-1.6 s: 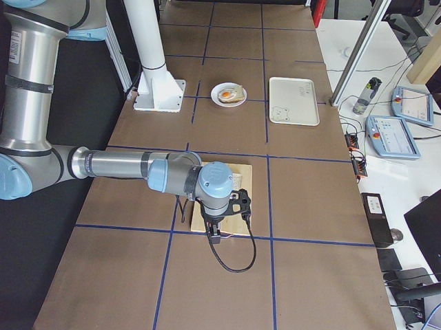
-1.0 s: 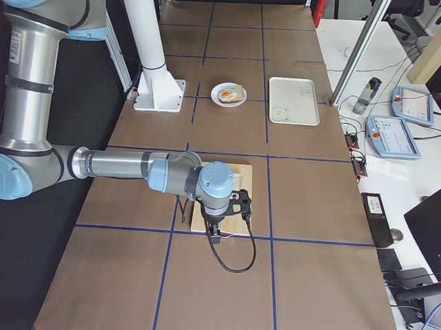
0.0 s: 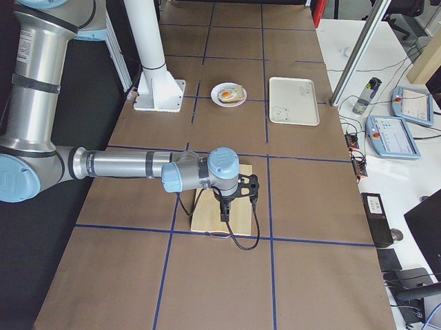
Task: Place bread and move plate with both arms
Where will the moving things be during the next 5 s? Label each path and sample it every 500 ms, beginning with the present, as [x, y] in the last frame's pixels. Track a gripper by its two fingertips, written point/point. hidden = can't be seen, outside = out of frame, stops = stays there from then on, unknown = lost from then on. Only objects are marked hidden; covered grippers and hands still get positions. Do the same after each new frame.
bread slice: [230, 181] [230, 181] [230, 181] [230, 181] [230, 181] [230, 178] [230, 167] [231, 156] [234, 136] [244, 101] [239, 93]
robot's right gripper: [227, 194]/[226, 217] [229, 183]/[228, 205] [227, 180]/[225, 199] [223, 180]/[221, 196] [221, 184]/[218, 198] [221, 186]/[220, 192] [220, 186]/[220, 186] [219, 171]/[219, 172] [227, 142]/[227, 142] [238, 103]/[238, 103] [236, 89]/[236, 89]

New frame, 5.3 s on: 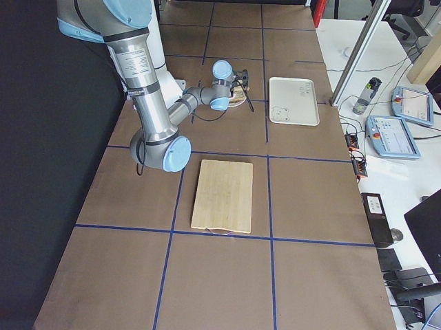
robot's left gripper: outside outside outside outside outside outside [247, 17]/[245, 21] [241, 42]/[241, 43] [226, 67]/[228, 66] [223, 78]/[226, 74] [226, 83]/[229, 80]
robot's right gripper: [232, 89]/[232, 90] [228, 93]/[228, 93] [228, 95]/[228, 96] [234, 95]/[233, 103] [249, 104]/[247, 118] [261, 128]/[263, 143] [250, 169]/[256, 187] [230, 201]/[237, 224] [222, 211]/[229, 236] stops

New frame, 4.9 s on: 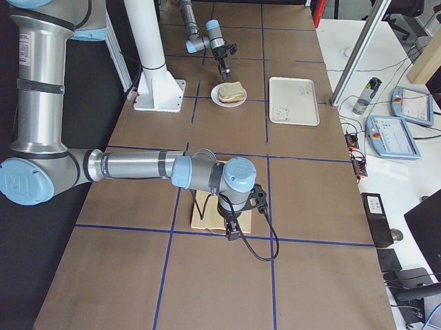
bread slice: [231, 90] [231, 90] [231, 91] [232, 91] [232, 91] [232, 91] [232, 91] [253, 90] [274, 89] [292, 88] [294, 91]
white plate with egg toast: [229, 95] [229, 95] [229, 95] [229, 96] [229, 96] [229, 97] [229, 98] [250, 96] [272, 95] [291, 94] [292, 96]
robot's left gripper: [225, 82]/[228, 78] [226, 86]/[228, 83] [226, 87]/[228, 86] [226, 88]/[228, 87] [224, 90]/[225, 89] [223, 91]/[224, 90] [223, 89]/[223, 88] [230, 81]/[230, 80] [258, 78]/[258, 78] [279, 87]/[279, 87] [281, 90]/[283, 89]

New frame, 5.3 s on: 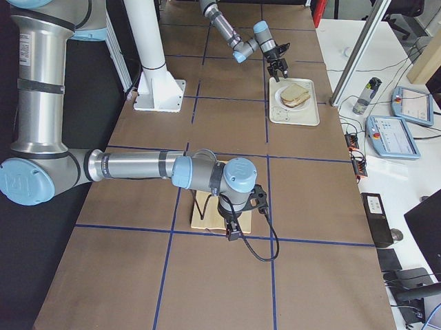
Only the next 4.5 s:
robot's left gripper: [278, 83]/[285, 80] [268, 68]/[273, 71] [263, 47]/[261, 55] [262, 21]/[257, 29] [252, 2]/[249, 9] [240, 2]/[238, 8] stops

